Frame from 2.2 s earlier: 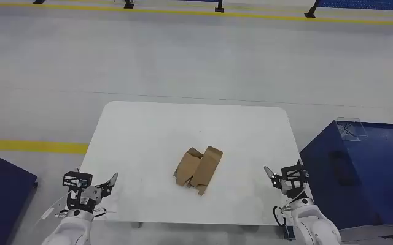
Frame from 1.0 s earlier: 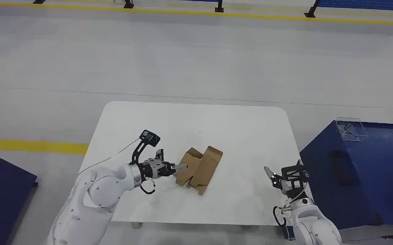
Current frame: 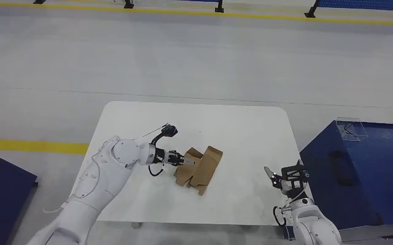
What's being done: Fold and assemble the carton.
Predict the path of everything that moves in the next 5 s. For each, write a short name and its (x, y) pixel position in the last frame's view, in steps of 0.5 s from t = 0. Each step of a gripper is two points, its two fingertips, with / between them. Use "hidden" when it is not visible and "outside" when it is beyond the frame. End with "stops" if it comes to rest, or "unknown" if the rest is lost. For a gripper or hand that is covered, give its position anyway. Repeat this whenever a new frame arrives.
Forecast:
brown cardboard carton: (198, 169) (198, 169) (201, 161) (203, 153) (204, 148) (207, 147) (210, 154) (212, 162) (214, 163) (219, 145) (211, 161)
robot's left gripper: (177, 158)/(195, 163) (180, 165)/(199, 166) (193, 165)/(195, 165) (197, 143)/(197, 143) (190, 148)/(190, 148) (192, 146)/(191, 146) (193, 151)/(193, 151) (196, 160)/(195, 160) (175, 151)/(163, 147) (158, 146)/(143, 141) (158, 146)/(143, 141)
robot's right gripper: (262, 168)/(298, 161) (262, 168)/(298, 161) (262, 168)/(298, 161) (262, 168)/(298, 161) (262, 168)/(298, 161) (248, 166)/(267, 159) (234, 166)/(235, 159) (220, 169)/(222, 167) (225, 172)/(225, 172) (228, 158)/(228, 158) (229, 170)/(229, 170)

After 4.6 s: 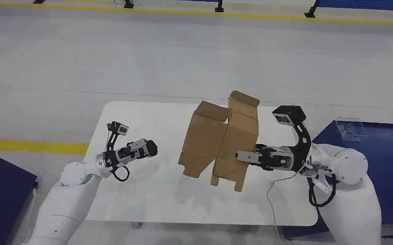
brown cardboard carton: (220, 140) (209, 167) (251, 113) (226, 129) (220, 135) (244, 126) (268, 116) (202, 155) (205, 184) (203, 173) (199, 178)
robot's right gripper: (234, 156)/(234, 155) (232, 174)/(232, 174) (260, 128)/(260, 129) (235, 129)/(235, 130) (218, 155)/(218, 155) (218, 150)/(218, 150) (244, 130)/(244, 129) (218, 147)/(219, 147) (215, 160)/(215, 160) (210, 180)/(210, 179) (217, 198)/(216, 197)

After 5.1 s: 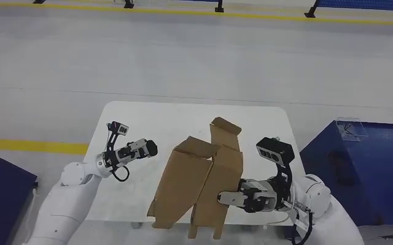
brown cardboard carton: (199, 181) (201, 180) (232, 148) (259, 122) (306, 99) (262, 134) (233, 156) (224, 159) (216, 163) (201, 175) (193, 179)
robot's left gripper: (158, 146)/(143, 141) (158, 146)/(143, 141) (158, 146)/(143, 141) (158, 146)/(143, 141) (158, 146)/(143, 141) (158, 146)/(143, 141) (158, 146)/(143, 141) (167, 157)/(155, 151) (174, 169)/(163, 157) (180, 174)/(175, 166) (180, 174)/(180, 173)
robot's right gripper: (216, 198)/(216, 197) (217, 198)/(216, 197) (307, 136)/(306, 137) (237, 154)/(237, 154) (326, 115)/(326, 115) (248, 170)/(248, 170) (249, 164)/(249, 164) (233, 165)/(233, 165) (227, 171)/(227, 171) (211, 183)/(211, 183) (206, 186)/(205, 187)

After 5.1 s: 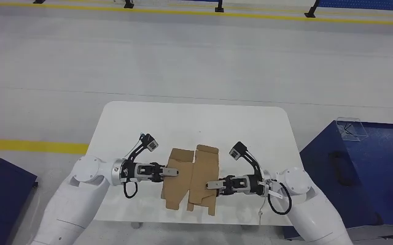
brown cardboard carton: (192, 179) (194, 181) (196, 180) (200, 172) (204, 169) (207, 170) (209, 168) (209, 167) (209, 166) (210, 162) (211, 156)
robot's left gripper: (179, 173)/(179, 173) (175, 176)/(175, 176) (180, 183)/(180, 184) (172, 180)/(168, 181) (178, 174)/(175, 219) (200, 195)/outside (204, 182)/(205, 230) (202, 182)/(202, 229) (202, 182)/(202, 229) (188, 170)/(189, 231) (177, 156)/(185, 218)
robot's right gripper: (206, 185)/(205, 188) (236, 149)/(223, 162) (218, 153)/(210, 163) (213, 157)/(213, 157) (217, 151)/(217, 151) (211, 155)/(211, 156) (212, 159)/(211, 159) (212, 155)/(212, 156) (212, 155)/(212, 156) (228, 129)/(227, 129) (228, 123)/(227, 124)

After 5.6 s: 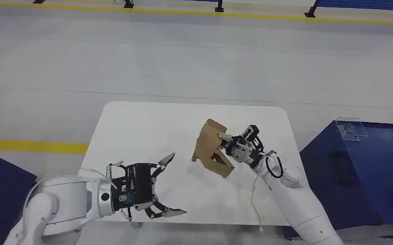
brown cardboard carton: (212, 149) (213, 150) (221, 153) (218, 153) (215, 153) (214, 154) (213, 155) (212, 155) (209, 157) (203, 156) (196, 154)
robot's left gripper: (177, 156)/(185, 218) (184, 160)/(190, 212) (167, 133)/(188, 184) (172, 127)/(190, 164) (205, 162)/(201, 178) (210, 156)/(204, 175) (202, 146)/(201, 167) (190, 138)/(196, 161) (196, 139)/(197, 157) (198, 147)/(198, 147) (192, 137)/(192, 138)
robot's right gripper: (217, 133)/(217, 134) (216, 139)/(216, 139) (219, 131)/(219, 132) (213, 135)/(213, 136) (210, 135)/(209, 135) (208, 138)/(208, 138) (208, 140)/(207, 141) (205, 144)/(205, 144) (203, 145)/(203, 145) (203, 141)/(203, 142) (210, 132)/(199, 155)

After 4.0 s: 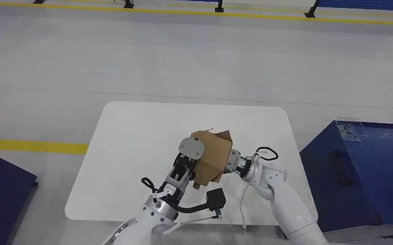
brown cardboard carton: (209, 157) (203, 156) (196, 154) (189, 153) (192, 158) (195, 166) (201, 182) (206, 192) (207, 189) (210, 185) (214, 183)
robot's left gripper: (196, 139)/(197, 157) (198, 147)/(198, 147) (192, 137)/(192, 138) (184, 138)/(185, 139) (188, 140)/(188, 141) (187, 141)/(187, 141) (196, 172)/(197, 172) (200, 179)/(200, 179) (201, 179)/(201, 178) (203, 182)/(204, 182) (206, 181)/(206, 181)
robot's right gripper: (203, 145)/(203, 145) (203, 141)/(203, 142) (210, 132)/(199, 155) (245, 118)/(218, 156) (258, 122)/(225, 159) (273, 119)/(234, 155) (271, 134)/(232, 170) (267, 141)/(230, 172) (257, 153)/(223, 184) (253, 157)/(220, 192) (264, 142)/(226, 178)

